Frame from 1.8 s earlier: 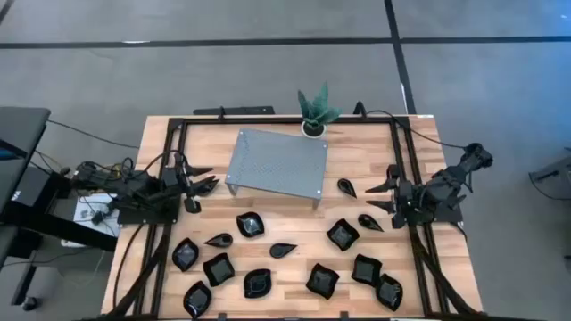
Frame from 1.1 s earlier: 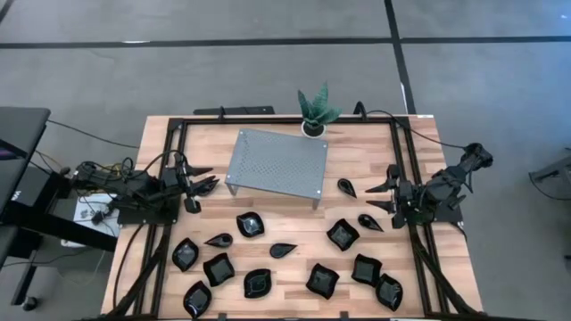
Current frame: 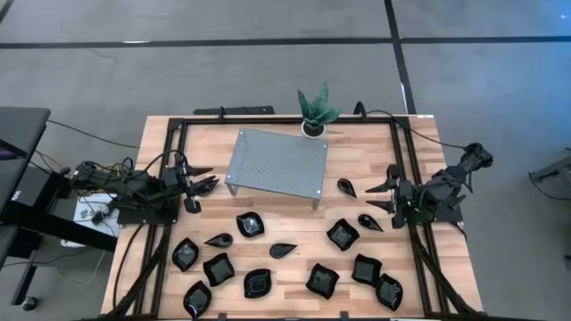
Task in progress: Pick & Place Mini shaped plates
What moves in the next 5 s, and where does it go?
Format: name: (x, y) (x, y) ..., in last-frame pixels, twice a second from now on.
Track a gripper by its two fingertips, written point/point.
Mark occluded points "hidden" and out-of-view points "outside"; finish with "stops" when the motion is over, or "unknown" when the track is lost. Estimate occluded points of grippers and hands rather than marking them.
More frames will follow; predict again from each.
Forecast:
robot's left gripper: (214, 169)/(216, 176) (214, 169)/(216, 176) (214, 169)/(216, 176) (214, 169)/(216, 176) (214, 169)/(216, 176) (212, 168)/(214, 175) (202, 158)/(204, 165) (216, 169)/(217, 176) (240, 182)/(241, 190) stops
robot's right gripper: (365, 201)/(365, 191) (365, 201)/(365, 191) (365, 201)/(365, 191) (365, 201)/(365, 191) (365, 201)/(365, 191) (365, 201)/(365, 191) (369, 196)/(368, 186) (372, 182)/(372, 173) (346, 203)/(345, 193) (327, 239)/(329, 230) (327, 249)/(332, 243)

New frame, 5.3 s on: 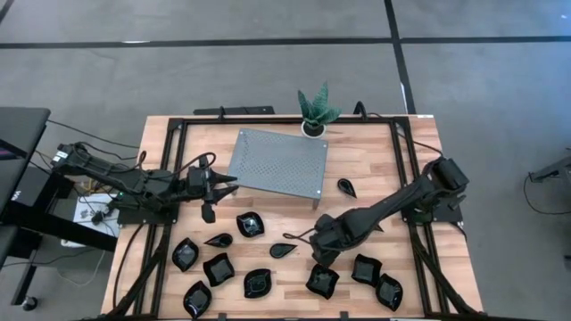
black square plate: hidden hidden (319, 220) (316, 201) (314, 170) (313, 165) stops
robot's right gripper: (331, 249)/(336, 243) (340, 247)/(343, 242) (326, 245)/(327, 245) (307, 196)/(307, 195) (313, 175)/(313, 175) (313, 175)/(313, 174) (306, 195)/(308, 188) (304, 268)/(308, 256) (303, 302)/(307, 291) (318, 300)/(322, 290) (319, 292)/(323, 282)

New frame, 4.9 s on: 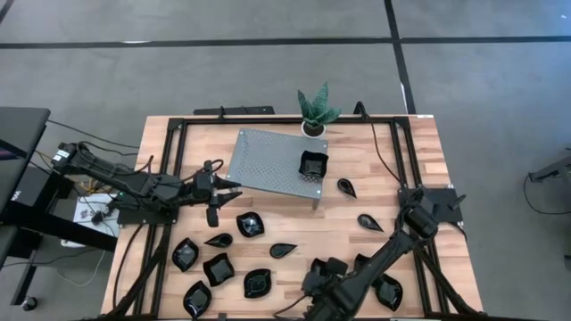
black square plate: (321, 276) (322, 273) (312, 244) (301, 182) (303, 158) (316, 155) hidden hidden hidden hidden (315, 163)
robot's left gripper: (242, 185)/(243, 192) (241, 202)/(240, 210) (234, 225)/(231, 233) stops
robot's right gripper: (319, 293)/(323, 283) (321, 285)/(322, 284) (313, 257)/(313, 257) (299, 187)/(299, 187) (302, 170)/(302, 170) (322, 162)/(322, 162) (317, 168)/(317, 168) (317, 169)/(318, 166) (315, 172)/(315, 168) (310, 179)/(310, 175) (316, 203)/(317, 198)

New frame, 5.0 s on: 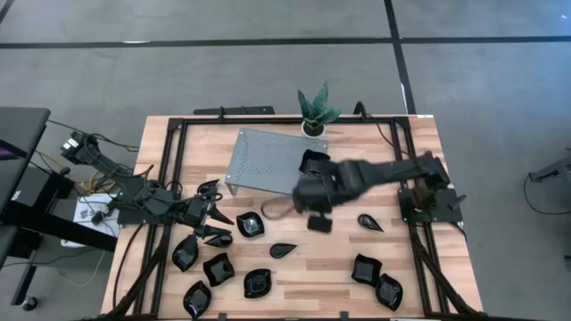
black square plate: (367, 270) hidden (367, 270) (366, 269) (366, 267) (322, 265) (310, 165) hidden hidden hidden hidden
robot's right gripper: (316, 203)/(317, 198) (346, 264)/(348, 254) (356, 290)/(361, 278) (359, 285)/(363, 273) (359, 278)/(360, 275) (316, 271)/(316, 271) (304, 175)/(304, 175) (310, 164)/(310, 164) (309, 169)/(309, 169) (306, 174)/(306, 171) (307, 162)/(308, 158)

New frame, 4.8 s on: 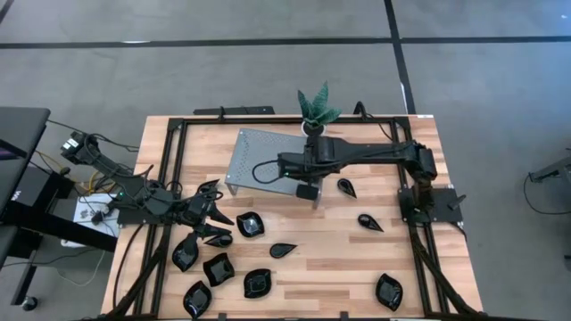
black square plate: (219, 269) (219, 269) (219, 269) (219, 269) (219, 269) (219, 269) (219, 269) (219, 269) (219, 269) (221, 270) (232, 273)
robot's left gripper: (234, 225)/(232, 232) (234, 225)/(232, 232) (234, 225)/(232, 232) (232, 231)/(228, 238) (244, 240)/(242, 248) (225, 262)/(226, 268) (227, 279)/(229, 285) (225, 278)/(227, 284) (222, 279)/(224, 285) (224, 283)/(225, 289) (226, 286)/(226, 286)
robot's right gripper: (307, 169)/(308, 164) (306, 171)/(307, 167) (304, 177)/(305, 174) (298, 177)/(298, 173) (309, 220)/(309, 215) (319, 237)/(318, 233) (313, 233)/(312, 229) (306, 226)/(306, 220) (288, 235)/(287, 222) stops

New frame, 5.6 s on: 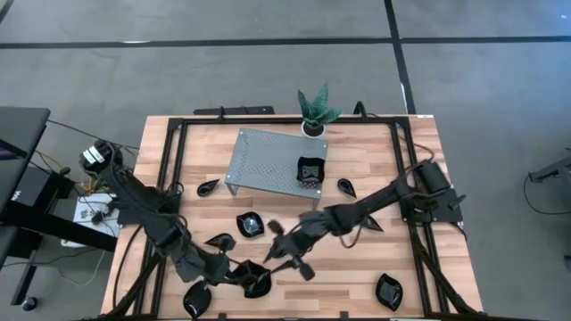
black square plate: (249, 276) (251, 273) (253, 270) (258, 264) (276, 242) (298, 210) (312, 169) stops
robot's left gripper: (238, 284)/(238, 284) (239, 284)/(238, 285) (242, 280)/(242, 280) (246, 274)/(245, 277) (243, 268)/(240, 274) (239, 265)/(235, 272) (242, 267)/(239, 274) (243, 267)/(240, 274) (243, 267)/(240, 273) (245, 270)/(241, 280) (246, 278)/(243, 289)
robot's right gripper: (270, 275)/(264, 265) (261, 283)/(256, 277) (261, 281)/(259, 277) (261, 278)/(261, 277) (273, 280)/(273, 280) (298, 212)/(298, 212) (309, 180)/(309, 180) (309, 177)/(310, 175) (303, 195)/(305, 189) (311, 241)/(311, 235) (305, 249)/(304, 243)

